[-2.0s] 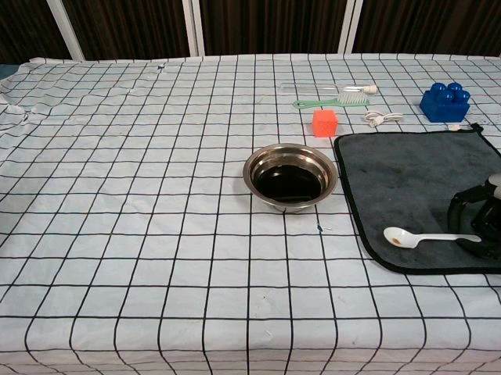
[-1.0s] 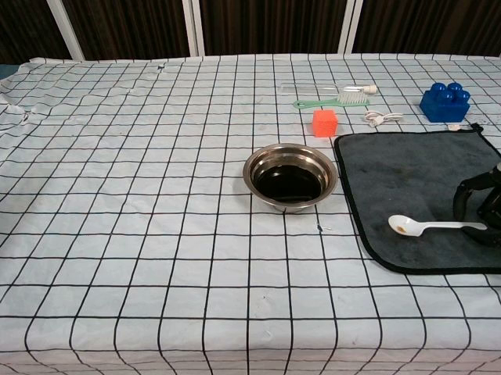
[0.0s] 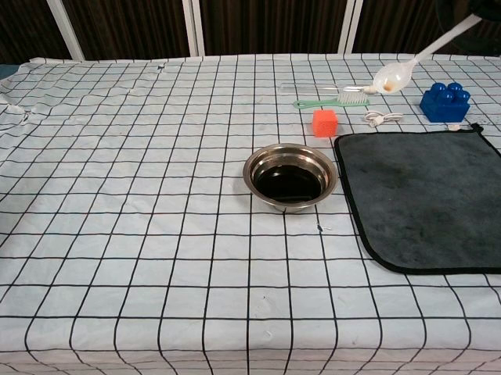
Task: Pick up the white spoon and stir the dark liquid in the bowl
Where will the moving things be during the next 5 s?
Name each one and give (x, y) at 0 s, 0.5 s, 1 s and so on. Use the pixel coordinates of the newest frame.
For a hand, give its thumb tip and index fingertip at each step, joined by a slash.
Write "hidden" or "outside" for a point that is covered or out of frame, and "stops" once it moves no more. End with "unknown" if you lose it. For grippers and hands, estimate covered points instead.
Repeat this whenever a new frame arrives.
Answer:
white plastic spoon: (419, 58) (354, 45) (309, 104) (306, 137) (305, 158) (298, 165) (292, 165) (299, 155) (312, 157) (320, 168) (315, 178)
five-fingered robot hand: (457, 41)/(448, 26) (387, 20)/(374, 2) (337, 76)/(326, 66) (330, 111)/(319, 102) (325, 136)/(315, 128) (318, 145)/(307, 137) (313, 147)/(302, 139) (320, 137)/(311, 128) (333, 138)/(323, 130) (342, 146)/(332, 138) (340, 158)/(329, 150)

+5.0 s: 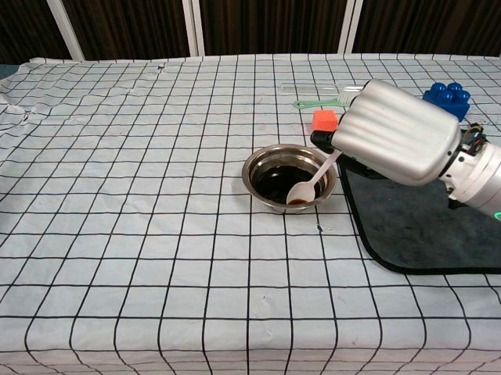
white plastic spoon: (315, 178) (292, 177) (289, 163) (296, 158) (313, 156) (324, 162) (321, 172) (300, 176) (287, 168) (294, 159) (315, 160)
five-fingered robot hand: (340, 158)/(329, 150) (314, 161)/(303, 152) (310, 147)/(301, 138) (318, 142)/(308, 134) (337, 140)/(327, 132) (349, 144)/(340, 136) (346, 154)/(337, 145) (325, 158)/(315, 149) (310, 152)/(300, 143) (317, 143)/(309, 134) (338, 145)/(329, 136)

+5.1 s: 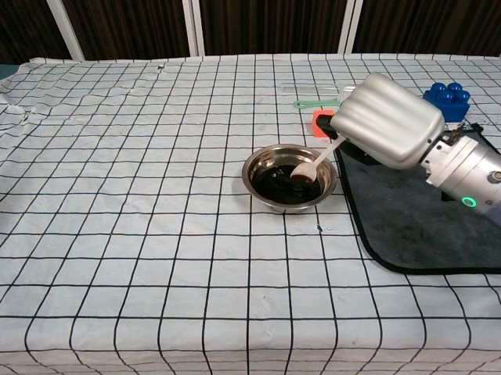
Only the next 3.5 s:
white plastic spoon: (319, 160) (327, 171) (301, 178) (287, 162) (305, 153) (302, 165) (301, 174) (301, 174)
five-fingered robot hand: (342, 145)/(333, 137) (355, 155)/(345, 147) (325, 164)/(315, 155) (311, 148)/(301, 138) (328, 141)/(319, 131) (326, 152)/(318, 142) (321, 159)/(287, 128) (355, 124)/(315, 65)

